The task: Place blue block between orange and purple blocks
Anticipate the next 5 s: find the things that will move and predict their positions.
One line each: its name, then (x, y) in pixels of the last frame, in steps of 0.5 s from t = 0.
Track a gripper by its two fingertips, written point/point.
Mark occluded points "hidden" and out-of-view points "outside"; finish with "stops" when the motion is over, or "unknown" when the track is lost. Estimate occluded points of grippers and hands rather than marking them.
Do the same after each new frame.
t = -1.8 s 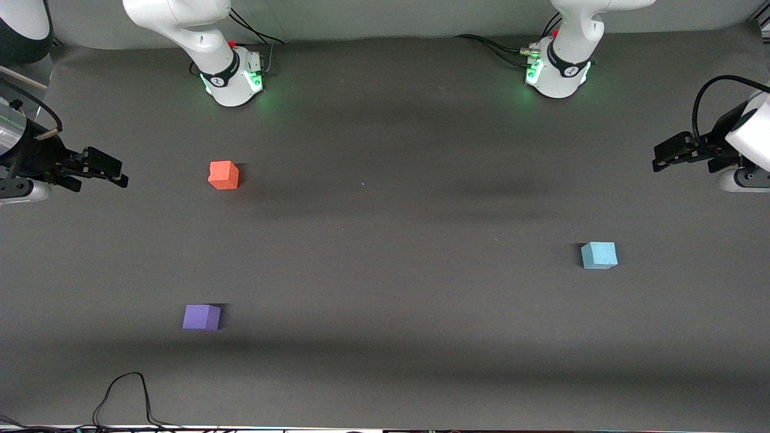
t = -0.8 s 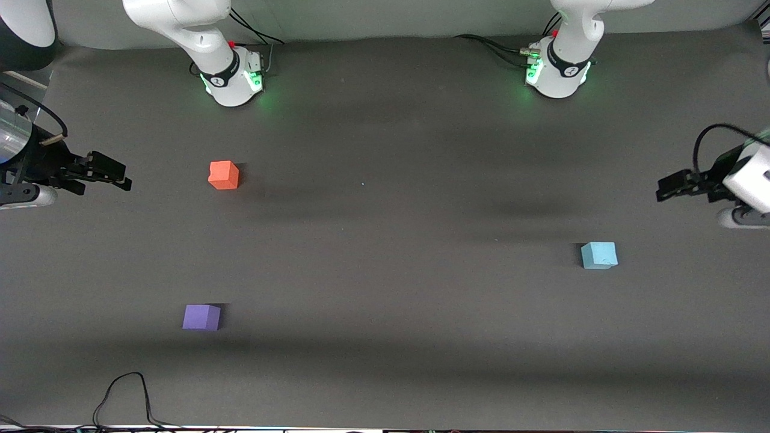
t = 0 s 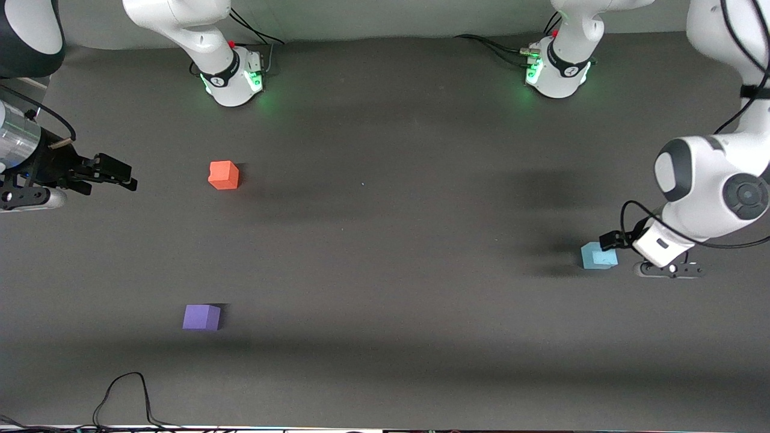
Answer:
light blue block: (599, 255) (599, 255) (599, 255) (612, 250) (608, 242) (477, 210) (372, 188) (355, 196) (357, 201) stops
robot's left gripper: (605, 248)/(641, 249) (586, 256)/(620, 257) (585, 255)/(613, 256) (594, 257)/(615, 258) (605, 243)/(630, 242) (459, 214)/(483, 209) (348, 181)/(369, 179) (342, 194)/(360, 193) (346, 200)/(367, 199) (341, 202)/(375, 197) (448, 219)/(489, 213)
robot's right gripper: (92, 190)/(134, 187) (97, 191)/(138, 187) (96, 192)/(138, 188) (96, 193)/(138, 189) (104, 190)/(146, 185) (106, 190)/(148, 185) (107, 192)/(148, 188) (101, 194)/(143, 190) (104, 193)/(145, 189) (104, 192)/(146, 188) (111, 194)/(152, 191)

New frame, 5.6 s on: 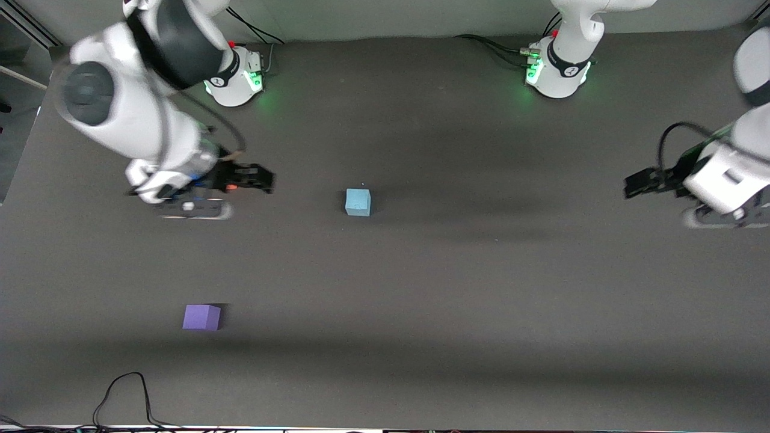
light blue block: (357, 202) (357, 202) (357, 202) (357, 202) (357, 202) (357, 204) (326, 199) (279, 195) (157, 194) (73, 190) (140, 205)
robot's left gripper: (630, 192)/(677, 191) (658, 166)/(710, 166) (661, 165)/(713, 166) (664, 169)/(717, 170) stops
robot's right gripper: (232, 188)/(272, 189) (321, 176)/(361, 182) (345, 192)/(380, 199) (341, 196)/(371, 200) (343, 194)/(373, 197) (346, 204)/(369, 206) (333, 206)/(354, 209) (265, 193)/(293, 195) (142, 196)/(171, 198) (58, 192)/(85, 194) (132, 207)/(155, 209)

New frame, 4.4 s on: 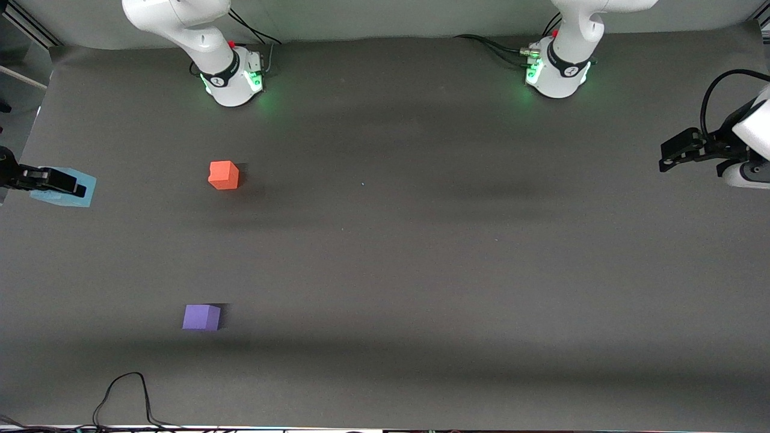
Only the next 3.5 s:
light blue block: (64, 188) (130, 203) (184, 220) (211, 233) stops
robot's right gripper: (56, 191)/(84, 192) (120, 206)/(144, 208) (178, 219)/(198, 222) (205, 236)/(224, 238) (207, 239)/(228, 241) (194, 240)/(223, 242) (153, 215)/(188, 215) (129, 191)/(169, 190)

